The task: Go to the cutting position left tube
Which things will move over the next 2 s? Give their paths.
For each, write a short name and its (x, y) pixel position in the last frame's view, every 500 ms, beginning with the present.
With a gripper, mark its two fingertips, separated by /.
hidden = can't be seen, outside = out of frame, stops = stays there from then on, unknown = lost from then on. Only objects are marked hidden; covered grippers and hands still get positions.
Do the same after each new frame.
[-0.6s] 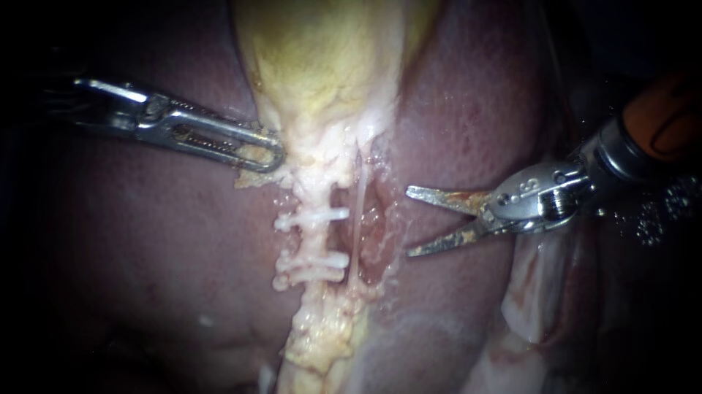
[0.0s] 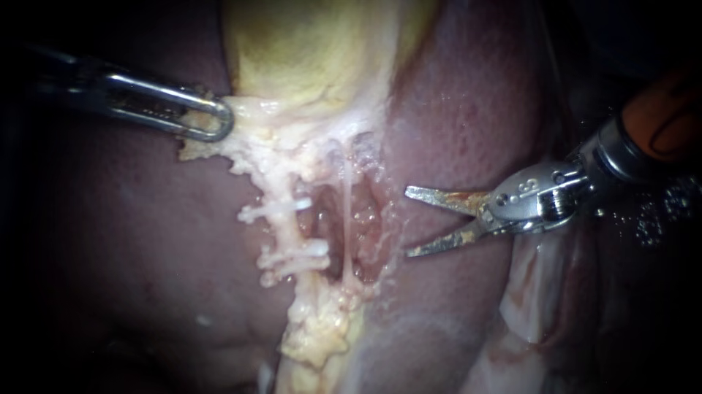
left gripper: (231, 119)/(226, 128) (206, 105)/(201, 114) (209, 107)/(204, 116) stops
right gripper: (406, 190)/(406, 254) (384, 196)/(385, 259) (316, 207)/(315, 267) (304, 204)/(308, 260) (262, 211)/(254, 263)

